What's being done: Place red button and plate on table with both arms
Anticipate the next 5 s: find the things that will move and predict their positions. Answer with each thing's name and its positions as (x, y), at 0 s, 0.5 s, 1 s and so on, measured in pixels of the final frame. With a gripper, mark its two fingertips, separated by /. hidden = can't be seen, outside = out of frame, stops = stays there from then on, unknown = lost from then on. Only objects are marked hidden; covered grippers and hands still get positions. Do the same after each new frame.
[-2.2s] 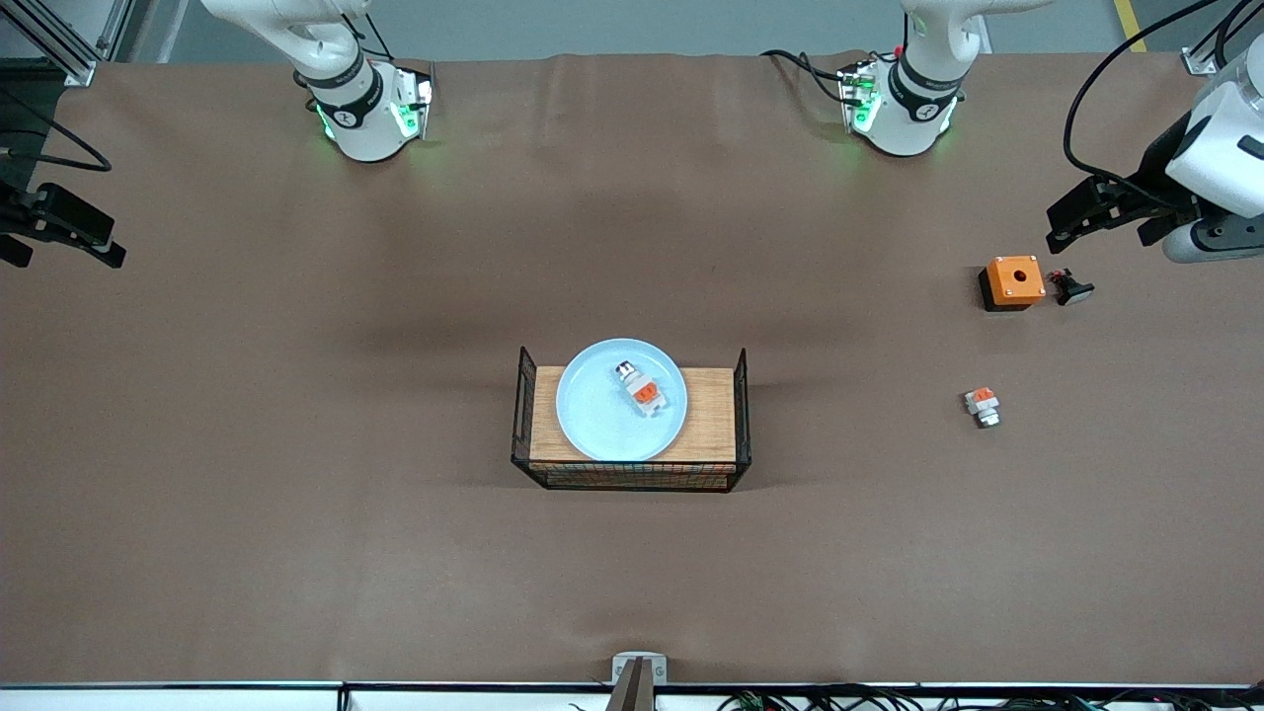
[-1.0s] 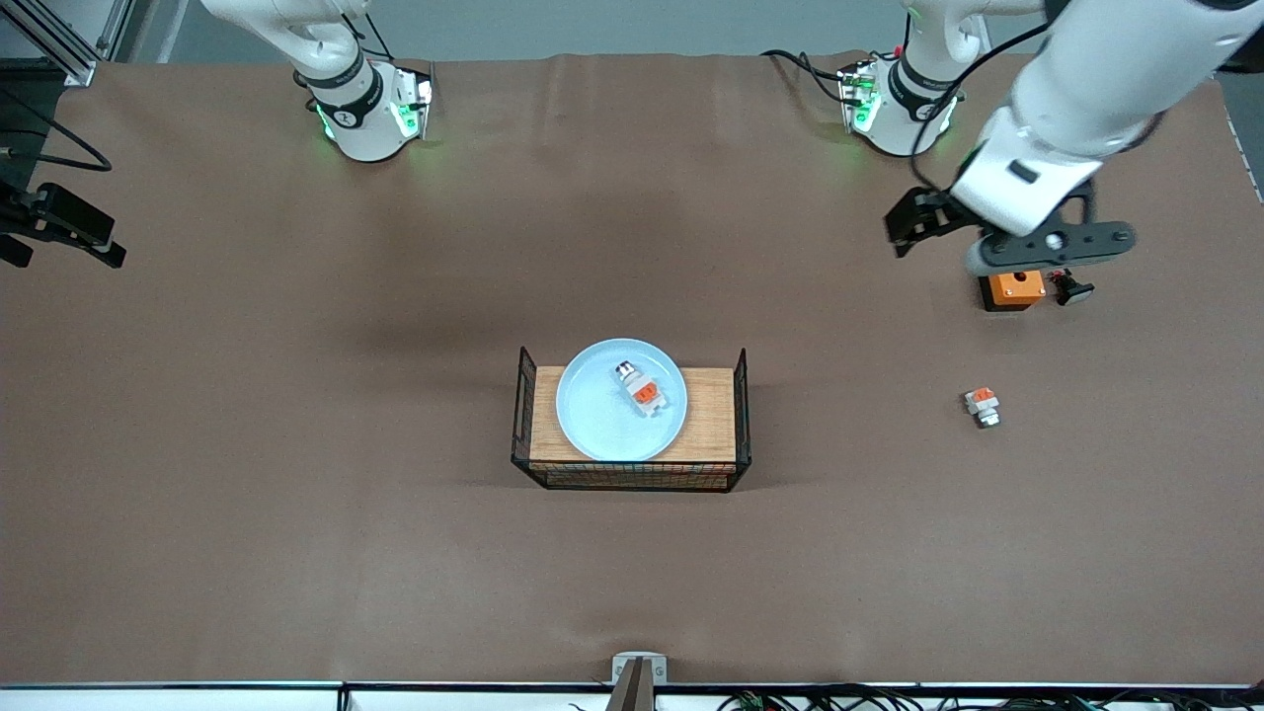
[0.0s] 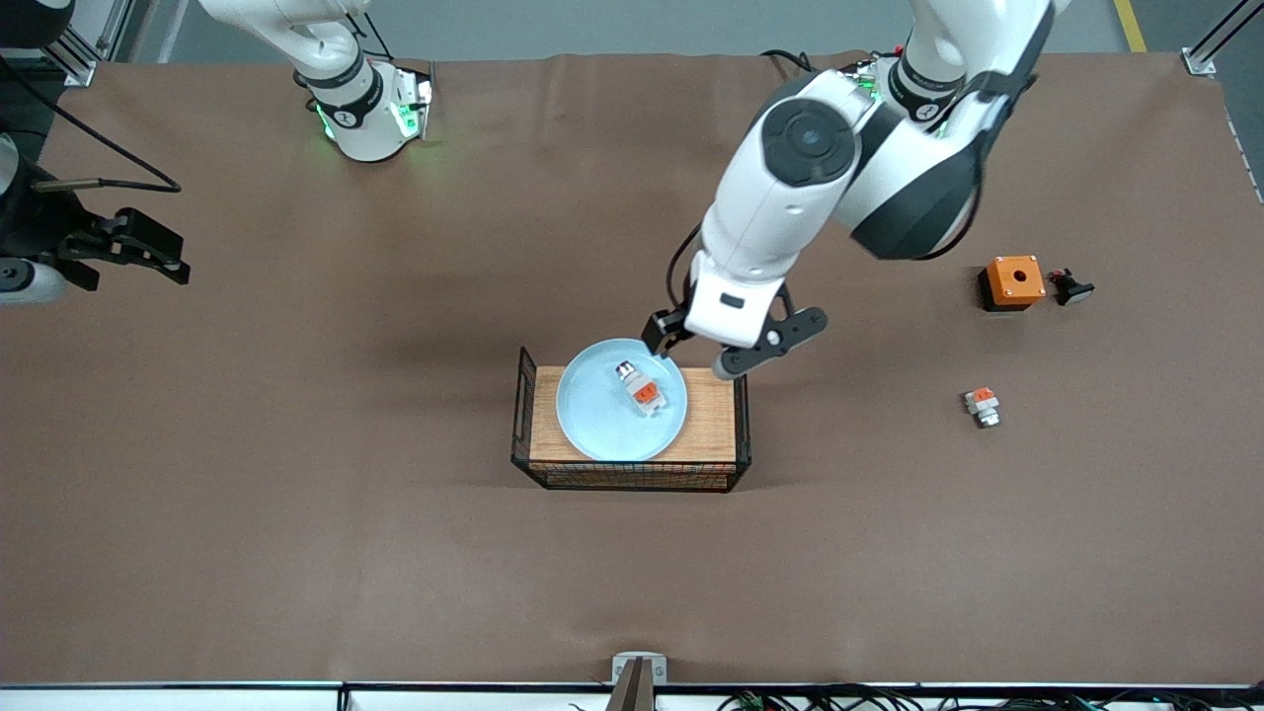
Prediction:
red and white push button: (642, 387) (642, 387) (642, 387) (642, 387) (649, 390) (722, 384) (902, 382) (1028, 400) (1048, 414) (1045, 419) (1039, 421)
robot's left gripper: (661, 350)/(716, 324) (624, 389)/(668, 363) (624, 400)/(662, 378) (626, 402)/(656, 383) (629, 401)/(651, 388) (688, 392)/(713, 376) (898, 392)/(928, 378) (1027, 409)/(1057, 401) (1027, 421)/(1053, 415) (1037, 428)/(1061, 426) (1025, 431)/(1068, 426)
robot's right gripper: (102, 282)/(185, 276) (186, 265)/(267, 263) (286, 220)/(358, 245) (340, 213)/(410, 241) (390, 209)/(455, 241) (431, 210)/(494, 243) (522, 227)/(568, 271) (586, 281)/(603, 334) (597, 310)/(612, 363) (603, 323)/(618, 374) (606, 332)/(617, 370)

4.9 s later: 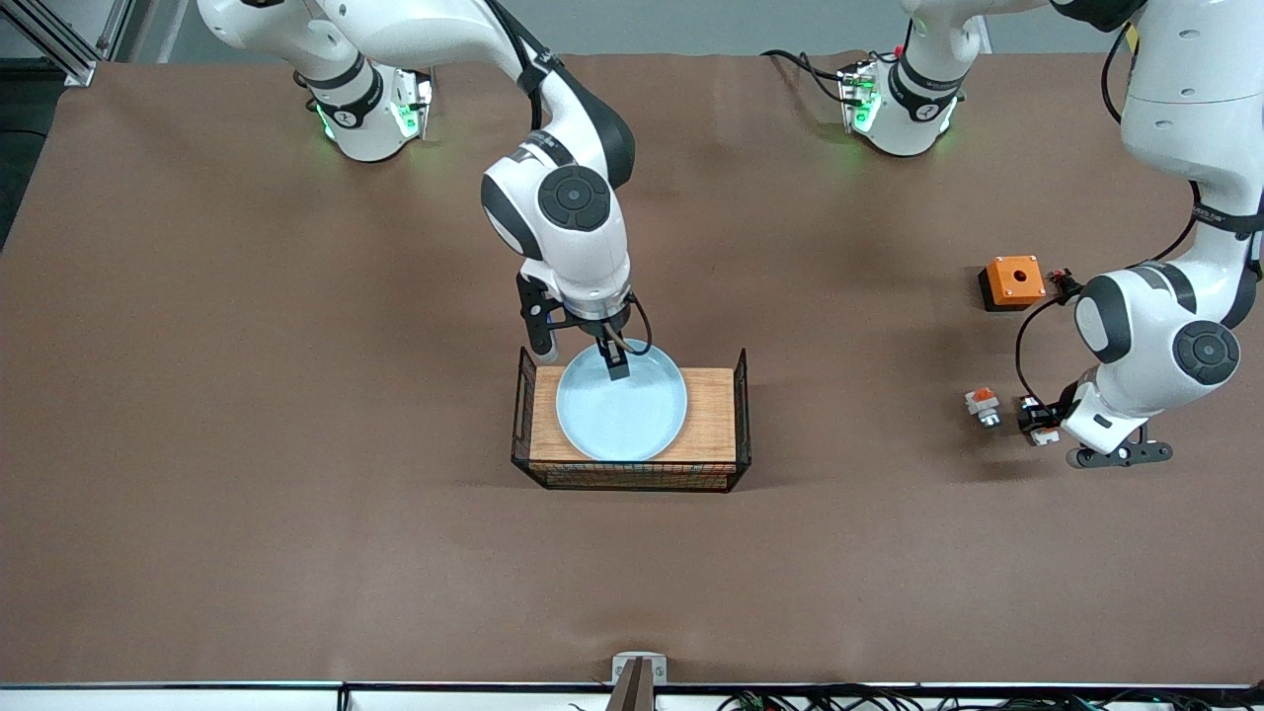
light blue plate: (622, 399) (622, 399) (623, 401) (633, 403) (641, 402) (622, 383) (556, 358) (432, 361) (308, 363) (283, 374) (288, 384)
robot's left gripper: (1026, 429)/(1062, 425) (1046, 430)/(1106, 425) (1114, 396)/(1188, 393) (1131, 356)/(1210, 343) (1121, 268)/(1204, 255) (1078, 250)/(1159, 238) stops
robot's right gripper: (605, 329)/(617, 372) (607, 335)/(617, 369) (610, 343)/(617, 362) (619, 349)/(620, 351) (619, 353)/(620, 354) (598, 342)/(598, 343) (525, 272)/(526, 273) (326, 261)/(327, 262) (219, 332)/(221, 332) (214, 368)/(216, 368) (226, 383)/(227, 383)

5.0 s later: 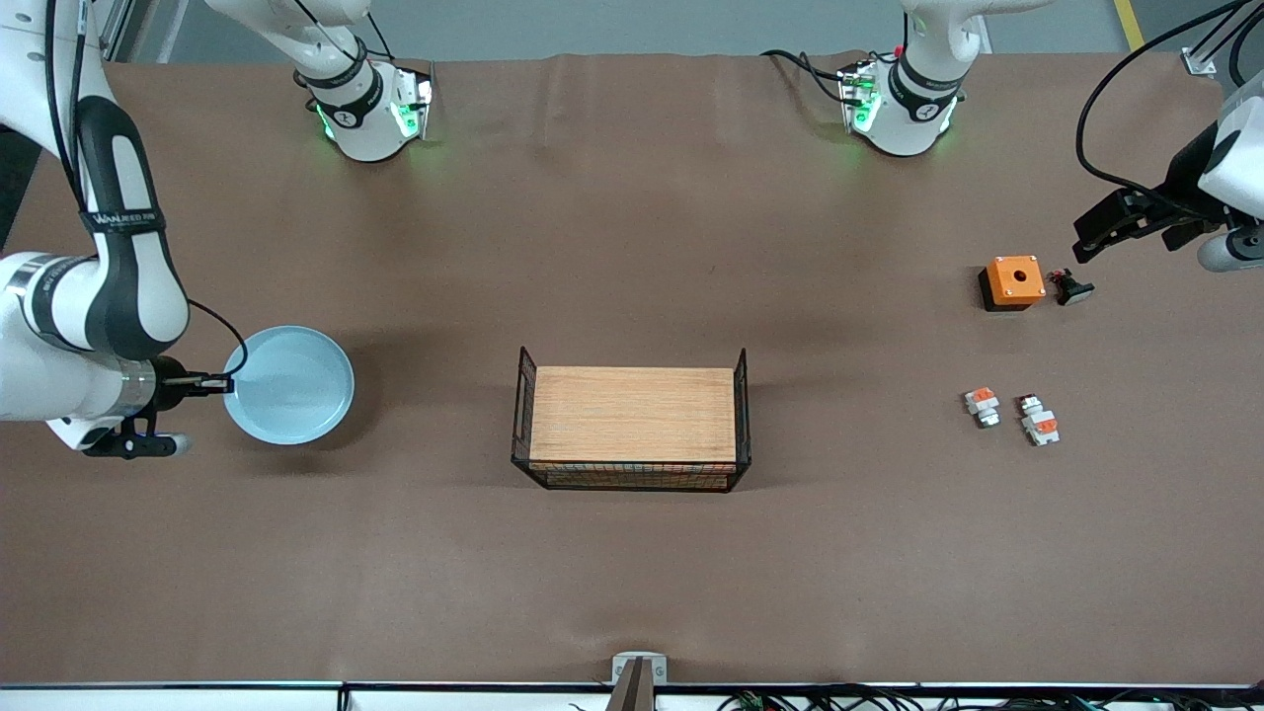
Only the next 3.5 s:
robot's right gripper: (227, 386)/(228, 385) (229, 404)/(230, 403) (240, 409)/(247, 408) (216, 411)/(254, 407) (179, 387)/(235, 389) (142, 319)/(209, 322) (93, 278)/(168, 280) (28, 242)/(113, 245)

